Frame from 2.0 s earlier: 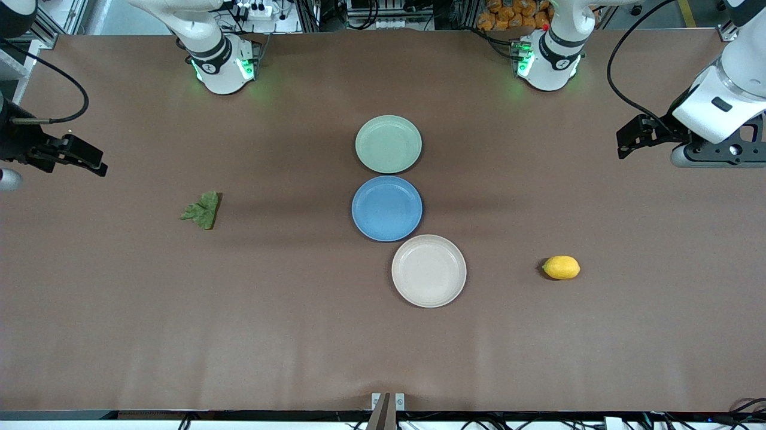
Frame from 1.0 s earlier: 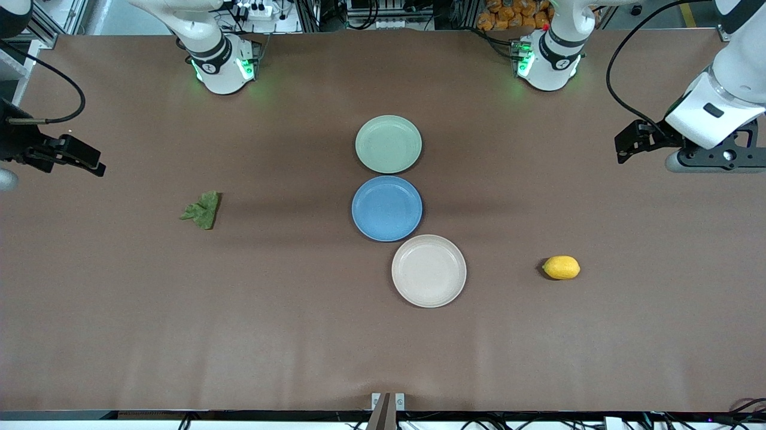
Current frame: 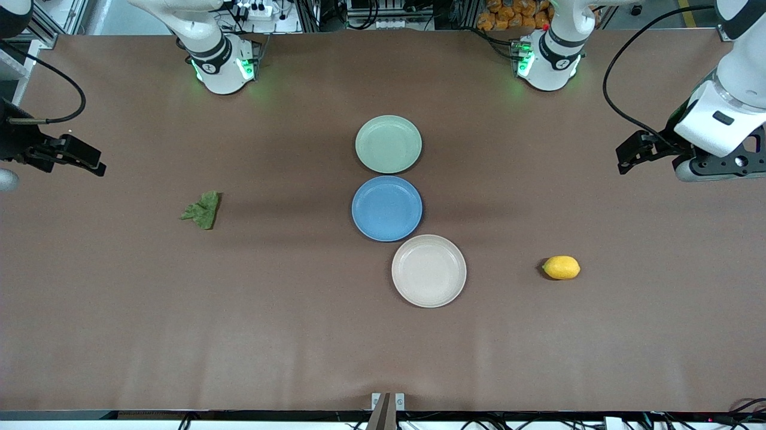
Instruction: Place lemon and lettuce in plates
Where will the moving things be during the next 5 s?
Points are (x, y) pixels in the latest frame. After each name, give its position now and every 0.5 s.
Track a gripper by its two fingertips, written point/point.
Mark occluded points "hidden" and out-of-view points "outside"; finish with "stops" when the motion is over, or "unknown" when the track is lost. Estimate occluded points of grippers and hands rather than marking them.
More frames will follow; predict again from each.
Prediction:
robot's left gripper: (622, 171)/(672, 168) (621, 176)/(670, 171) (620, 179)/(668, 175) (619, 180)/(668, 176) (618, 182)/(666, 178) (618, 182)/(666, 178) (617, 183)/(665, 179) (617, 184)/(664, 179) (616, 185)/(663, 181) (595, 212)/(639, 207) (579, 243)/(617, 235)

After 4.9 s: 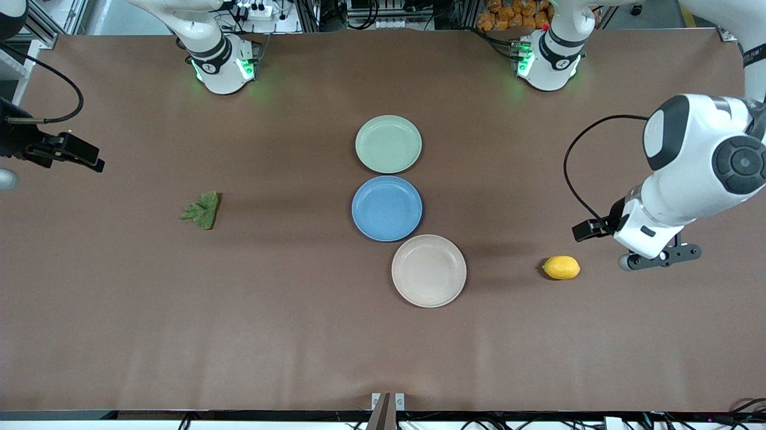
robot's left gripper: (579, 238)/(618, 230) (574, 264)/(606, 249) (570, 281)/(590, 254) (571, 289)/(582, 258) (566, 292)/(576, 262) (559, 291)/(570, 261) (556, 286)/(568, 258) (550, 282)/(563, 255) stops
robot's right gripper: (54, 164)/(101, 168) (53, 164)/(100, 168) (51, 164)/(98, 168) (54, 165)/(100, 168) (74, 179)/(118, 182) (124, 212)/(160, 214) (147, 216)/(179, 219) (170, 212)/(200, 215) (181, 211)/(210, 214) (192, 213)/(213, 214) (198, 211)/(199, 212)

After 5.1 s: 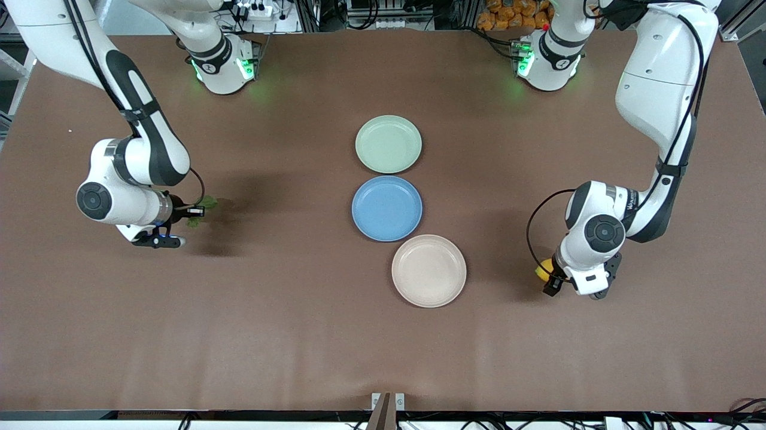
yellow lemon: (554, 270) (545, 275) (516, 276) (467, 263) (448, 259) (435, 264) (433, 265) stops
green lettuce leaf: (196, 210) (204, 205) (246, 191) hidden hidden hidden hidden (384, 140) stops
robot's left gripper: (548, 287)/(561, 260) (548, 291)/(553, 270) (512, 290)/(522, 271) (455, 272)/(472, 258) (439, 264)/(460, 257) (426, 271)/(448, 265) (419, 276)/(449, 267) (448, 290)/(478, 277) (515, 307)/(540, 288) (534, 301)/(557, 277) (539, 273)/(556, 245)
robot's right gripper: (197, 212)/(198, 212) (201, 207)/(203, 207) (246, 194)/(248, 193) (296, 170)/(298, 170) (339, 146)/(341, 146) (372, 141)/(373, 142) (379, 138)/(386, 140) (362, 135)/(389, 143) (309, 138)/(342, 151) (246, 161)/(280, 175) (178, 179)/(218, 193)

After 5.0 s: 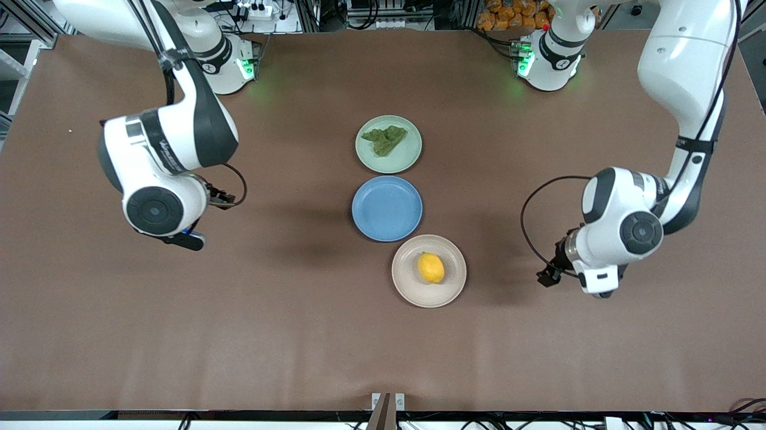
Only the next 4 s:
robot's left gripper: (540, 275)/(557, 247) (544, 222)/(560, 196) (557, 208)/(578, 185) (558, 207)/(592, 194) (587, 191)/(630, 187) (607, 155)/(656, 155) (614, 147)/(666, 149) stops
robot's right gripper: (181, 178)/(221, 193) (121, 188)/(167, 196) (90, 167)/(139, 175) (52, 164)/(99, 169) (54, 161)/(101, 164) (58, 161)/(104, 164) (55, 154)/(102, 158) stops

